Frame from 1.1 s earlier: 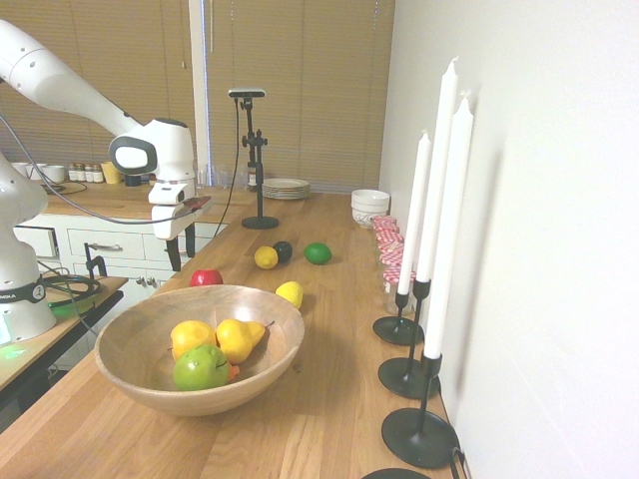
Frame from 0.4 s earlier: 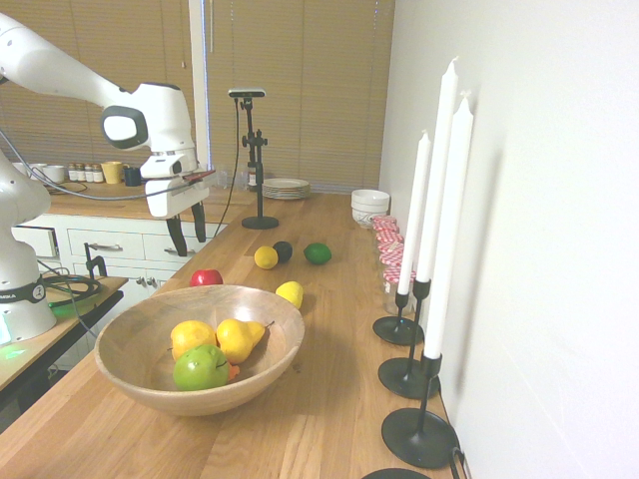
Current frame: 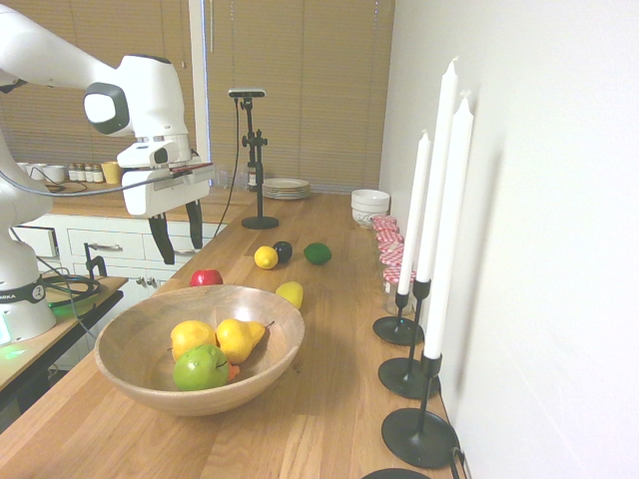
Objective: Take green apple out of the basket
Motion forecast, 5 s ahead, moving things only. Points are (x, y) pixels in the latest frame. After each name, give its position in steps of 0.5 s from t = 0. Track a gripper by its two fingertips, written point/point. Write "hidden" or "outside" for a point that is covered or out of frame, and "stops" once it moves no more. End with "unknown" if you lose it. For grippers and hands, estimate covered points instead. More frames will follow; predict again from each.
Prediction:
green apple: (201, 371) (201, 371) (201, 371) (201, 371) (200, 372) (201, 371) (222, 327) (260, 243) (277, 235) (285, 249) (288, 259)
round yellow fruit: (193, 342) (193, 342) (193, 342) (193, 342) (192, 343) (193, 343) (193, 347) (187, 356) (189, 351) stops
robot gripper: (170, 263)/(198, 249) (183, 292)/(216, 274) (171, 328)/(213, 300) (166, 380)/(209, 345) (170, 390)/(211, 355) (176, 392)/(213, 359) (203, 346)/(229, 318) (249, 255)/(260, 234) (271, 243)/(276, 228) (279, 257)/(284, 242) (282, 267)/(288, 252)

